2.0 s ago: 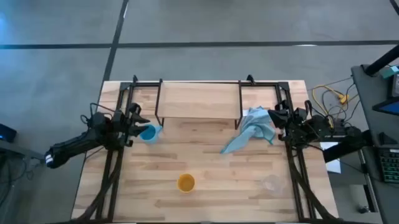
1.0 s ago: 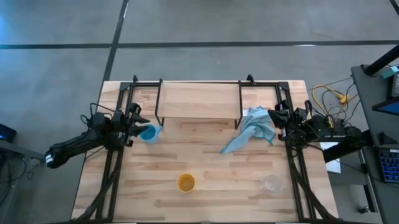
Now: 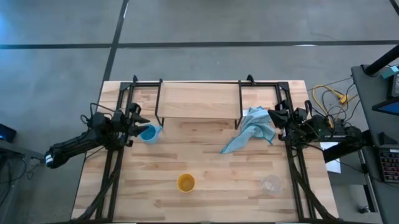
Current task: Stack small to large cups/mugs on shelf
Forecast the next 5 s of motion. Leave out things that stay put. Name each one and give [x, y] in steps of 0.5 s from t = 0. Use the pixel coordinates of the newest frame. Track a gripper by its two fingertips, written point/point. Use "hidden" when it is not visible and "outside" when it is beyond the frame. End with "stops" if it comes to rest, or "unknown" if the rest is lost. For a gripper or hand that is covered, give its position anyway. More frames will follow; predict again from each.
robot's left gripper: [152, 123]/[151, 127] [152, 122]/[151, 127] [152, 117]/[151, 121] [152, 108]/[152, 112] [154, 100]/[154, 105] [154, 100]/[153, 105] [152, 97]/[152, 102] stops
robot's right gripper: [268, 110]/[268, 110] [268, 110]/[268, 110] [268, 110]/[268, 110] [261, 107]/[261, 107] [256, 105]/[256, 105] [257, 121]/[258, 117] [268, 144]/[270, 141] [276, 173]/[277, 170] [278, 179]/[279, 177] [276, 180]/[277, 177] [273, 179]/[274, 177]

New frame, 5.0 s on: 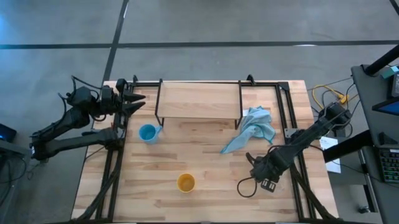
clear plastic cup: [271, 183] [271, 183] [248, 147] [225, 112] [217, 98] [217, 98] [216, 96] [226, 99] [228, 102] stops
robot's left gripper: [152, 97]/[152, 102] [152, 97]/[152, 102] [151, 95]/[151, 100] [151, 95]/[151, 100] [155, 94]/[155, 98] [159, 94]/[159, 99] [162, 95]/[162, 99] [166, 96]/[166, 100] [172, 94]/[173, 98] [189, 93]/[189, 96] [207, 94]/[207, 97]
robot's right gripper: [273, 179]/[274, 177] [273, 179]/[273, 179] [242, 149]/[242, 149] [223, 98]/[223, 98] [214, 93]/[214, 93] [220, 95]/[220, 95] [223, 90]/[223, 90] [231, 92]/[231, 92] [234, 96]/[234, 96] stops

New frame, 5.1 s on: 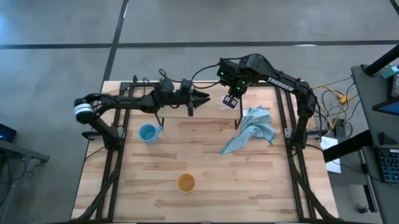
robot's left gripper: [210, 95]/[211, 98] [220, 99]/[220, 99] stops

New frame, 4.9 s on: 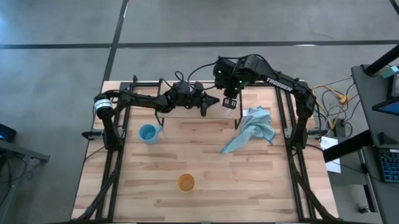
robot's left gripper: [220, 100]/[220, 100] [220, 100]/[220, 100] [220, 100]/[220, 100] [220, 99]/[220, 100] [220, 99]/[220, 99] [220, 99]/[220, 99] [217, 95]/[217, 95] [196, 101]/[196, 102] [176, 121]/[176, 121] [179, 126]/[179, 130] [157, 138]/[158, 140]
robot's right gripper: [226, 95]/[226, 95] [224, 95]/[225, 93] [225, 96]/[225, 94] [228, 97]/[229, 95] [228, 95]/[228, 93] [227, 89]/[227, 87] [220, 80]/[221, 79] [223, 95]/[223, 94] [221, 112]/[221, 111] [209, 110]/[210, 109] [209, 111]/[209, 110]

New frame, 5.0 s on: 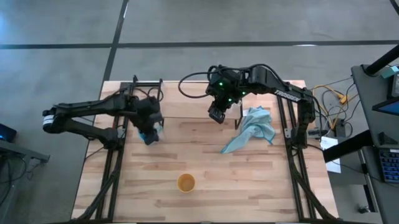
blue mug: [149, 133] [149, 133] [149, 133] [149, 134] [149, 134] [150, 134] [161, 131] [171, 128] [180, 115] [190, 103] [196, 100]
robot's left gripper: [158, 138]/[159, 140] [150, 139]/[152, 141] [152, 137]/[154, 139] [154, 137]/[156, 139] [154, 137]/[156, 139] [155, 139]/[155, 139] [161, 144]/[161, 144] [170, 136]/[170, 136] [175, 123]/[175, 123] [188, 107]/[188, 107] [192, 102]/[192, 102]
robot's right gripper: [209, 111]/[209, 110] [212, 114]/[213, 112] [215, 116]/[216, 114] [215, 116]/[216, 114] [215, 116]/[216, 114] [215, 116]/[216, 114] [215, 116]/[216, 114] [215, 116]/[215, 114] [215, 116]/[215, 114] [218, 115]/[219, 113] [225, 99]/[226, 98]

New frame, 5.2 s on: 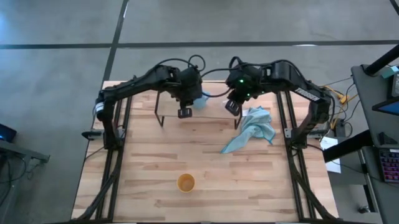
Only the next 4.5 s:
robot's left gripper: [194, 103]/[194, 103] [196, 103]/[196, 103] [199, 102]/[199, 102] [202, 101]/[202, 102] [206, 100]/[206, 100] [202, 102]/[202, 103] [202, 102]/[202, 102] [203, 102]/[203, 103] [205, 101]/[206, 103] [207, 102]/[208, 104]
robot's right gripper: [228, 97]/[229, 96] [228, 97]/[229, 95] [228, 97]/[229, 95] [230, 94]/[231, 93] [234, 91]/[235, 90] stops

